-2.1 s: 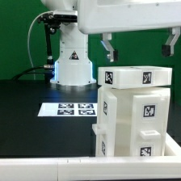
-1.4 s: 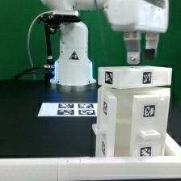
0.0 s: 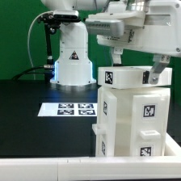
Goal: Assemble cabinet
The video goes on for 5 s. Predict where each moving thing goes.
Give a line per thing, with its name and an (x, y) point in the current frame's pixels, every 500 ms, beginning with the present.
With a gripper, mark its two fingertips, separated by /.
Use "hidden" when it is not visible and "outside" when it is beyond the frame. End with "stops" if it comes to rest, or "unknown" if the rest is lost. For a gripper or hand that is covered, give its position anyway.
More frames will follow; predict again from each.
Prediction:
white cabinet top: (135, 77) (136, 77) (138, 76) (144, 76) (145, 76) (137, 79) (137, 79) (137, 79) (137, 79) (139, 79) (135, 80)
white cabinet body with doors: (132, 125) (133, 126) (132, 126) (136, 123) (136, 123) (132, 124) (132, 125) (132, 125) (133, 125) (133, 124) (130, 124)
gripper: (150, 83)/(117, 74) (138, 81)/(123, 76) (126, 81)/(125, 77) (131, 76)/(145, 75) (126, 75)/(149, 76) (118, 78)/(150, 80) (121, 77)/(153, 81) (131, 79)/(152, 82) (137, 78)/(149, 83) (148, 79)/(145, 85) (149, 78)/(144, 86)

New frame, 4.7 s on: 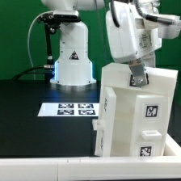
white cabinet top: (139, 79) (132, 80) (131, 80) (131, 80) (132, 81) (132, 81) (132, 81) (132, 81) (133, 81) (133, 81) (135, 81)
white cabinet body with doors: (134, 124) (128, 125) (128, 125) (127, 125) (127, 125) (127, 125) (127, 125) (126, 125) (129, 125) (133, 125) (133, 125)
gripper: (151, 79)/(144, 84) (143, 77)/(147, 84) (137, 67)/(165, 70) (126, 60)/(174, 57) (123, 64)/(166, 56) (116, 70)/(147, 64) (113, 81)/(148, 73) (117, 81)/(144, 76) (114, 80)/(147, 78) (121, 79)/(150, 79) (127, 78)/(144, 80)

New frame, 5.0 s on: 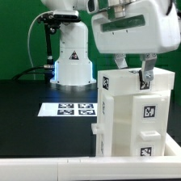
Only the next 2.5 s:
white cabinet top: (135, 81) (140, 81) (135, 81) stops
gripper: (127, 78)/(144, 80) (134, 77)/(141, 80) (138, 77)/(131, 81) (140, 76)/(129, 83) (146, 47)/(138, 47) (146, 50)/(139, 51)

